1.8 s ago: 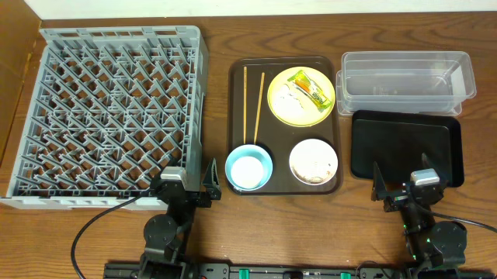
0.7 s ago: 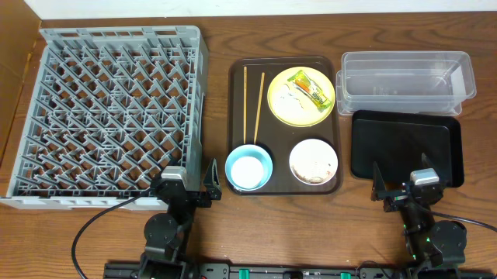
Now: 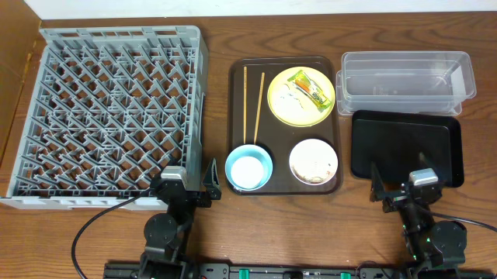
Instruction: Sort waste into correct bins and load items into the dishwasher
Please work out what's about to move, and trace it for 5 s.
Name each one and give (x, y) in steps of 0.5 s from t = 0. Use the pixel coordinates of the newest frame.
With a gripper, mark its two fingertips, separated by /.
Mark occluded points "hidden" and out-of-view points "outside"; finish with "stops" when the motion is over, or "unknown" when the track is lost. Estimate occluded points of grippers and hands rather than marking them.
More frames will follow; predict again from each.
crumpled white napkin: (289, 97) (289, 97) (289, 97) (289, 97) (289, 97) (289, 97) (307, 55) (356, 76) (367, 83) (369, 82) hidden
green and orange snack wrapper: (310, 90) (310, 90) (310, 90) (310, 90) (310, 90) hidden (310, 90) (310, 90) hidden hidden (357, 74)
left gripper: (172, 158)/(214, 158) (180, 150)/(220, 157) (199, 144)/(224, 151) (218, 138)/(228, 145) (234, 133)/(231, 139) stops
right gripper: (373, 163)/(422, 153) (369, 158)/(419, 143) (344, 139)/(375, 125) (318, 120)/(330, 107) (295, 102)/(291, 88) (290, 103)/(287, 94) (311, 68)/(308, 61) (348, 81)/(348, 66) (336, 92)/(335, 78) (311, 99)/(308, 88) (340, 78)/(338, 71)

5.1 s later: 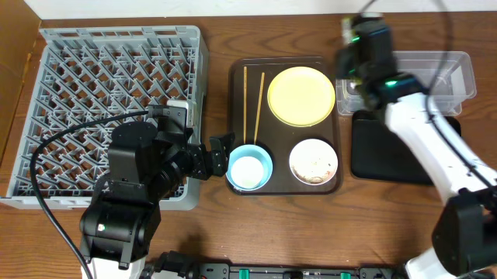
green and orange snack wrapper: (357, 74) (378, 81) (394, 86) stops
pinkish white bowl: (313, 161) (313, 161) (313, 161) (314, 161) (319, 162) (320, 161) (319, 149) (348, 128) (378, 121) (388, 120) (384, 116)
rice and food scraps: (315, 165) (315, 165) (315, 165) (315, 165) (320, 166) (321, 165) (320, 155) (353, 139) (391, 146) (404, 152) (403, 151)
right gripper: (348, 73)/(346, 66) (335, 95)/(332, 84) (317, 123)/(316, 110) (288, 162)/(299, 156) (293, 165)/(304, 159) (297, 168)/(304, 164) (297, 156)/(303, 153) (330, 126)/(335, 128) (368, 115)/(372, 120) (383, 115)/(386, 119) (378, 112)/(382, 116)

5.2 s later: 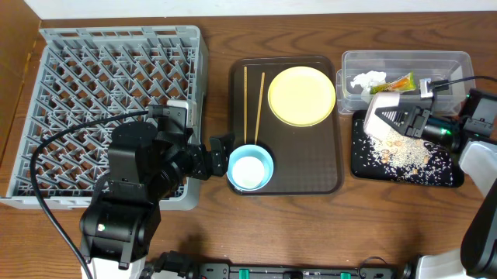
pinkish white bowl: (381, 115) (379, 117) (367, 119) (336, 127) (323, 138) (311, 148) (311, 154) stops
white cup: (248, 172) (248, 172) (248, 172) (248, 172) (248, 172) (248, 172) (252, 171) (259, 167) (267, 143) (274, 114) (271, 117)
left gripper: (234, 133)/(231, 139) (234, 133)/(231, 139) (234, 133)/(231, 139) (234, 133)/(231, 139) (234, 133)/(231, 139) (234, 133)/(231, 139) (228, 133)/(226, 139) (215, 122)/(214, 130) (232, 117)/(230, 124) (257, 114)/(253, 119) (269, 122)/(263, 125)
right gripper: (375, 111)/(379, 115) (372, 111)/(376, 116) (358, 114)/(362, 119) (319, 129)/(324, 133) (303, 142)/(310, 142) (287, 155)/(296, 151) (264, 165)/(273, 160) (267, 164)/(273, 160) (278, 135)/(282, 136) (290, 100)/(293, 106) (288, 99)/(291, 108)

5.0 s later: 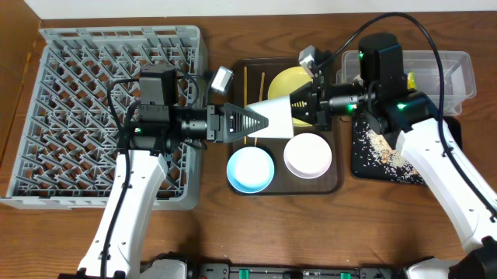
white cup: (271, 118) (267, 113) (212, 112) (145, 145) hidden (103, 180) (102, 180) hidden hidden hidden hidden
left gripper: (269, 122)/(263, 125) (265, 120)/(259, 124) (215, 117)/(211, 122) (149, 150)/(144, 156) (114, 160)/(106, 178) (134, 145)/(129, 168) (187, 130)/(185, 138) (210, 133)/(207, 139) stops
right gripper: (288, 100)/(290, 107) (289, 90)/(297, 116) (287, 106)/(292, 111) (293, 111)/(296, 115) (292, 112)/(296, 116) (289, 116)/(293, 121) (284, 120)/(290, 129) (285, 119)/(290, 132) (290, 116)/(295, 130) (333, 117)/(352, 126) (399, 139)/(448, 137)

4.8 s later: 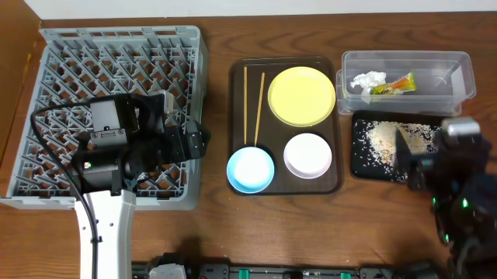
wooden chopstick: (245, 105) (245, 105) (245, 105) (245, 105) (245, 105) (245, 105) (252, 106) (256, 106) (257, 106) (257, 107) (245, 109)
left gripper: (210, 133)/(207, 139) (210, 133)/(207, 139) (210, 133)/(207, 139) (210, 133)/(207, 139) (227, 104)/(224, 113) (238, 110)/(257, 112) (248, 112)/(260, 114) (252, 113)/(260, 115) (252, 114)/(259, 115) (252, 114)/(258, 116) (242, 115)/(247, 116)
right gripper: (398, 130)/(446, 127) (399, 157)/(451, 157) (394, 155)/(445, 157) stops

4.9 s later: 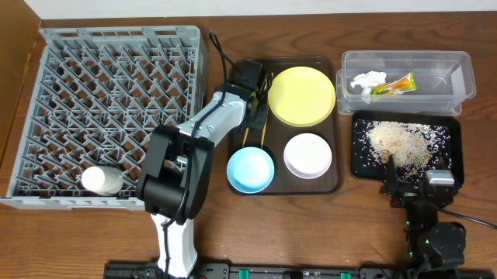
pinkish white bowl: (308, 156) (308, 156) (308, 156) (308, 156) (308, 156) (308, 156) (308, 156) (308, 156) (308, 156) (308, 156) (216, 111)
wooden chopstick: (255, 110) (209, 107) (181, 105) hidden (187, 116) (187, 116) (187, 116) hidden (187, 116) stops
wooden chopstick: (266, 110) (266, 110) (266, 110) (266, 110) (254, 111) (223, 113) (192, 116) hidden (186, 116) stops
left gripper: (251, 115)/(256, 117) (205, 113)/(211, 114) (195, 111)/(205, 113) (237, 115)/(251, 119) (249, 122)/(260, 125) (217, 120)/(229, 123) (186, 119)/(199, 120) (241, 120)/(259, 123) (281, 146)/(293, 150) (283, 148)/(290, 150) (207, 109)/(211, 114)

